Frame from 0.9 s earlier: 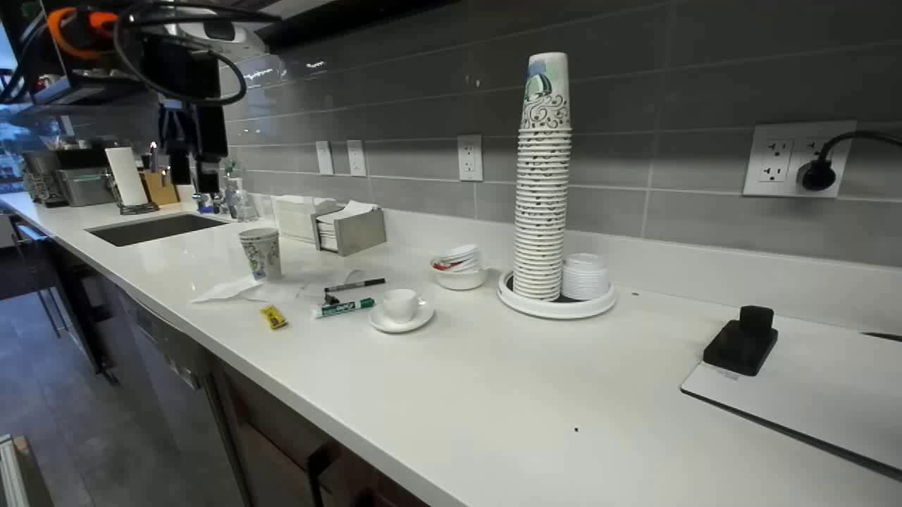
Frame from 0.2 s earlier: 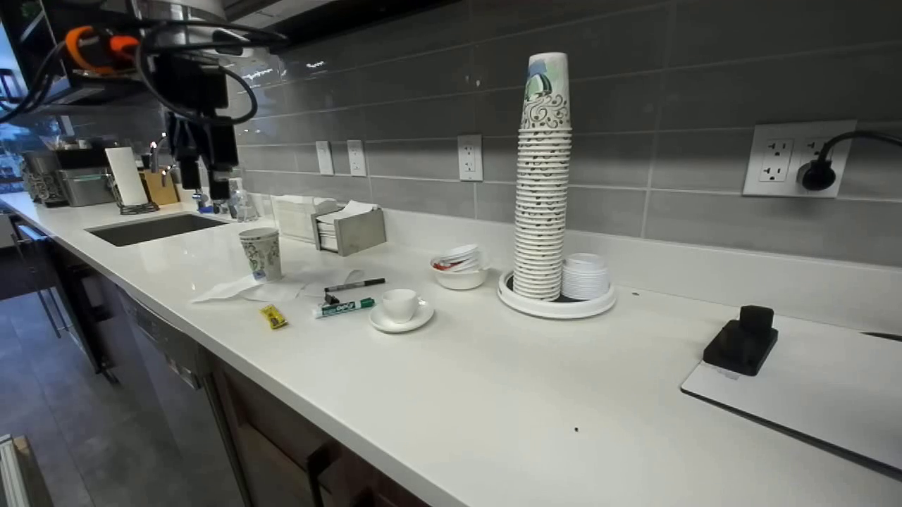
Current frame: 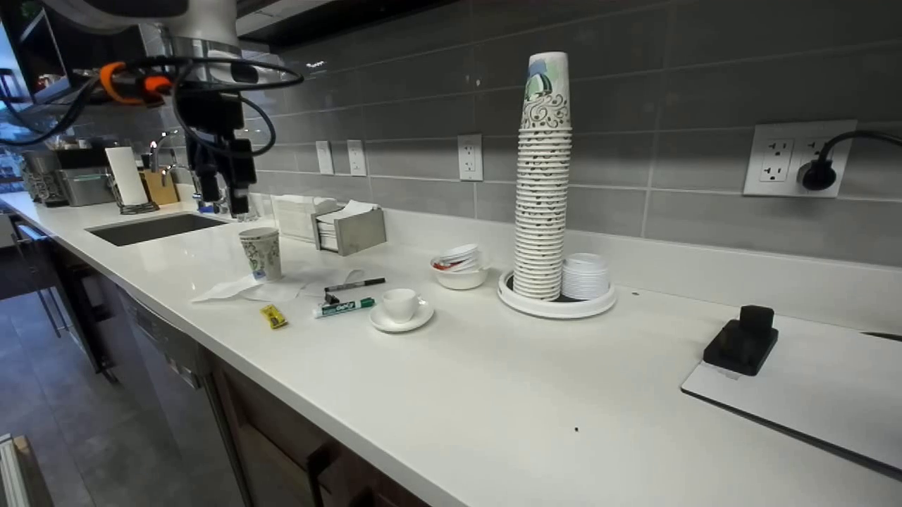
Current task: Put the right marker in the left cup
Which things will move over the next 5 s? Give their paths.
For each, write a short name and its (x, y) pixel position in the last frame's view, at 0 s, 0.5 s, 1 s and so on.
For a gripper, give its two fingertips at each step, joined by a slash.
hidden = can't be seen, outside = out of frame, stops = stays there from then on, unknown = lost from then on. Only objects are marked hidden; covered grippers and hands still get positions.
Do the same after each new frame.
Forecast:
green dry-erase marker: (344, 307) (344, 307) (344, 307) (344, 307) (344, 307) (344, 307) (344, 307) (339, 297) (325, 265) (292, 217) (268, 186)
gripper: (239, 211)/(213, 201) (270, 275)/(241, 263) (290, 278)/(257, 268) (328, 276)/(301, 265) (335, 282)/(311, 269) (358, 289)/(342, 274) (376, 305)/(365, 292) (374, 306)/(370, 301) (358, 277)/(354, 274) (322, 209)/(316, 206) (294, 171)/(288, 167)

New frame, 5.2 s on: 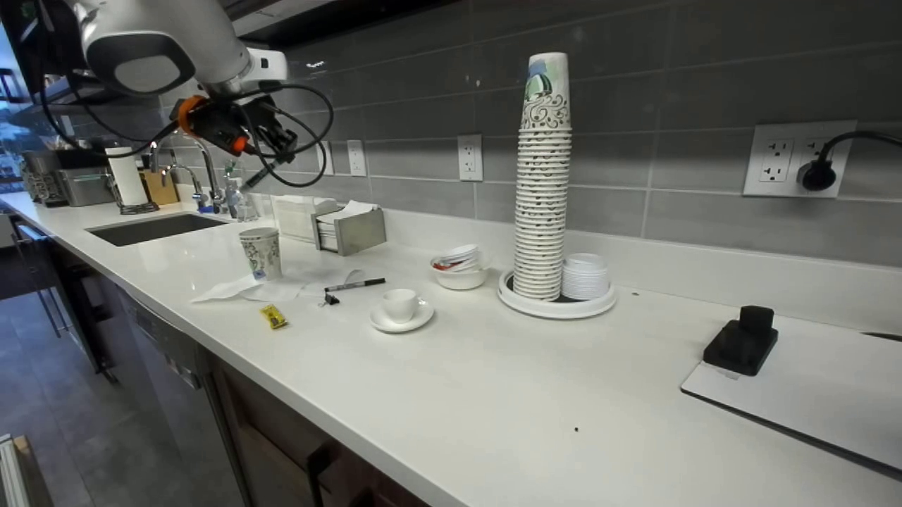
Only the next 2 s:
green dry-erase marker: (259, 175) (220, 140) (253, 171) hidden hidden
gripper: (291, 161)/(284, 157) (242, 121)/(235, 117) (270, 147)/(262, 144) (274, 195)/(267, 193) (281, 205)/(268, 203)

